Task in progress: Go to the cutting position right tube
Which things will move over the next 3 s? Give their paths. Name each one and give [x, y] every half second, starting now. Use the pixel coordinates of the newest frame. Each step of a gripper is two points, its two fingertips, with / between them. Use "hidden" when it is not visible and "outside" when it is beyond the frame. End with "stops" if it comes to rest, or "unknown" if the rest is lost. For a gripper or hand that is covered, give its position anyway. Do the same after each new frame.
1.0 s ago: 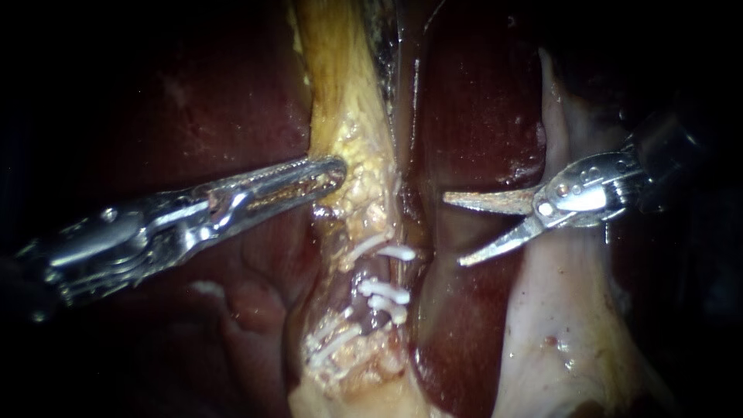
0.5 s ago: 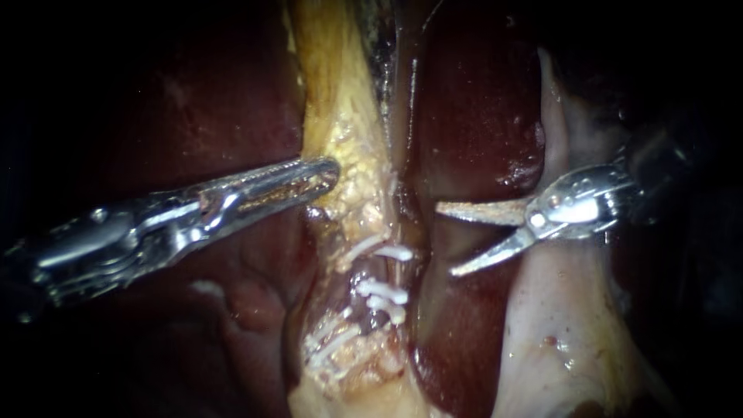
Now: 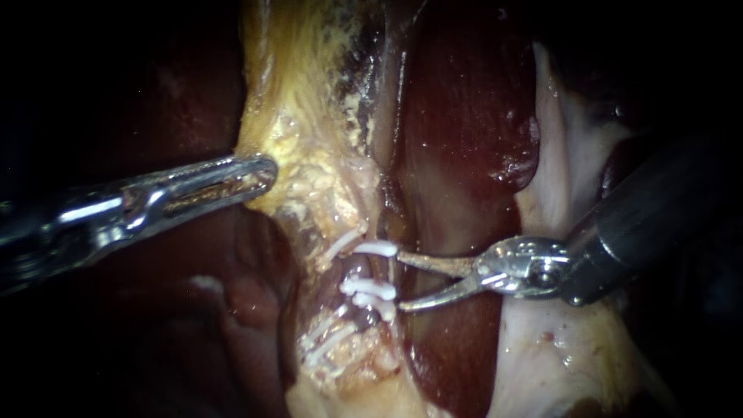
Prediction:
right gripper: [398, 255]/[399, 307] [384, 264]/[380, 309] [357, 258]/[353, 301] [361, 260]/[353, 300] [347, 260]/[348, 298] [330, 262]/[329, 300] [331, 264]/[330, 300]

